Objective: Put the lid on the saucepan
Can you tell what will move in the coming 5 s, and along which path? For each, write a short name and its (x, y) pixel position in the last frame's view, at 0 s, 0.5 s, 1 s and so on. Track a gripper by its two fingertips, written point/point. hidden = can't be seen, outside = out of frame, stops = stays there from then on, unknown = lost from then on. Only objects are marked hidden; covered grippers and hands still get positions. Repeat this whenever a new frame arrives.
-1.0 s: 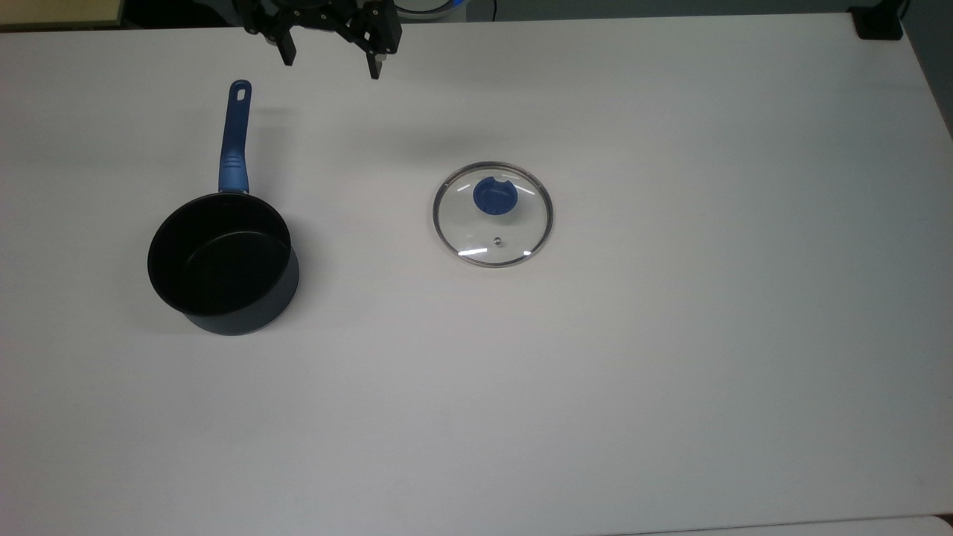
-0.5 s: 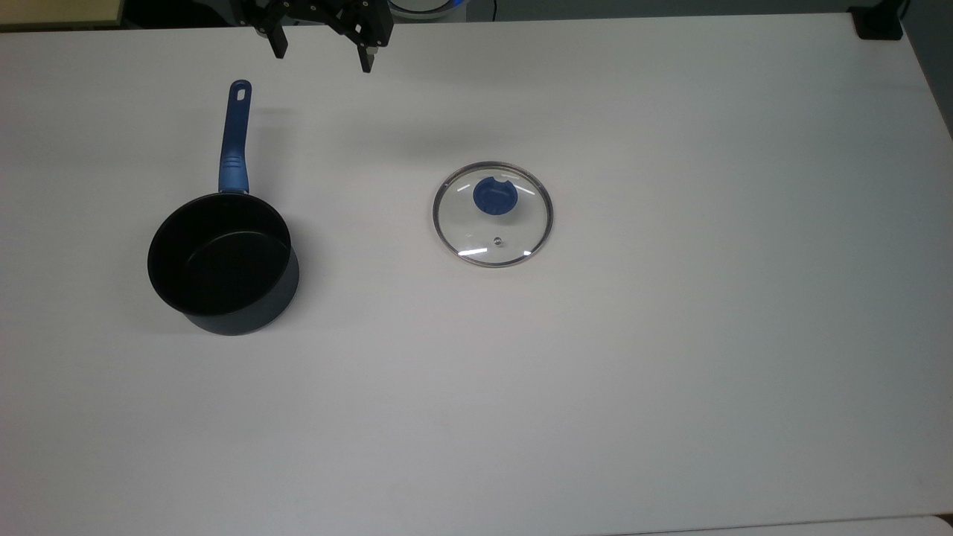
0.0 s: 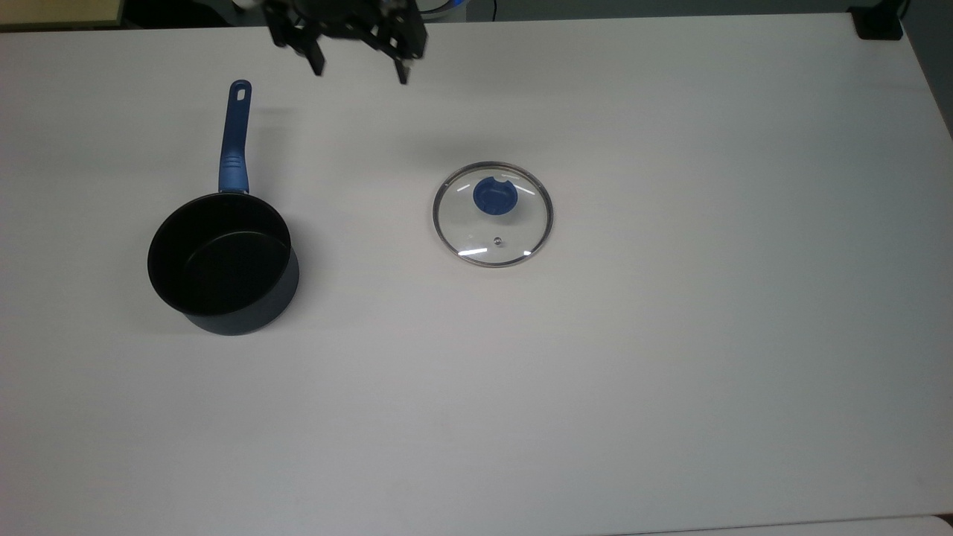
glass lid with blue knob: (493, 213) (493, 213) (493, 213) (493, 213) (492, 213) (491, 215) (472, 205) (418, 178) (321, 188) (225, 220) (230, 253)
gripper: (330, 79)/(406, 86) (415, 148)/(487, 155) (488, 180)/(553, 190) (486, 205)/(550, 215) (488, 212)/(545, 222) (487, 217)/(531, 225) (465, 203)/(511, 212) (400, 162)/(447, 178) (301, 167)/(342, 191) (209, 195)/(239, 226) (216, 234)/(240, 268)

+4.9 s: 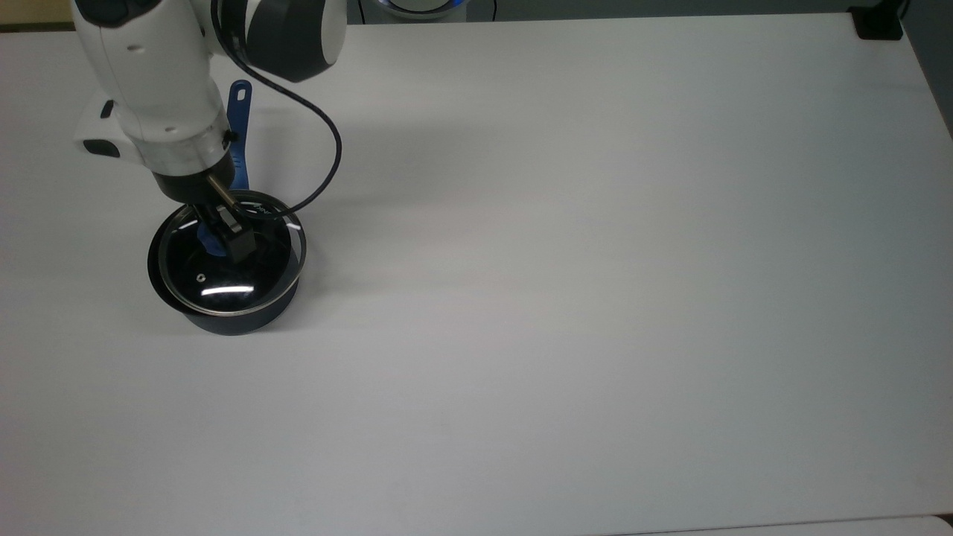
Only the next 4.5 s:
glass lid with blue knob: (231, 253) (227, 252) (216, 250) (205, 247) (210, 246) stops
gripper: (215, 233)/(240, 267) (213, 233)/(236, 268) (204, 230)/(224, 265) (188, 225)/(207, 260) (191, 225)/(212, 260) (195, 225)/(217, 262) (193, 219)/(219, 265) (179, 180)/(226, 221) (150, 73)/(224, 95) (242, 49)/(321, 61)

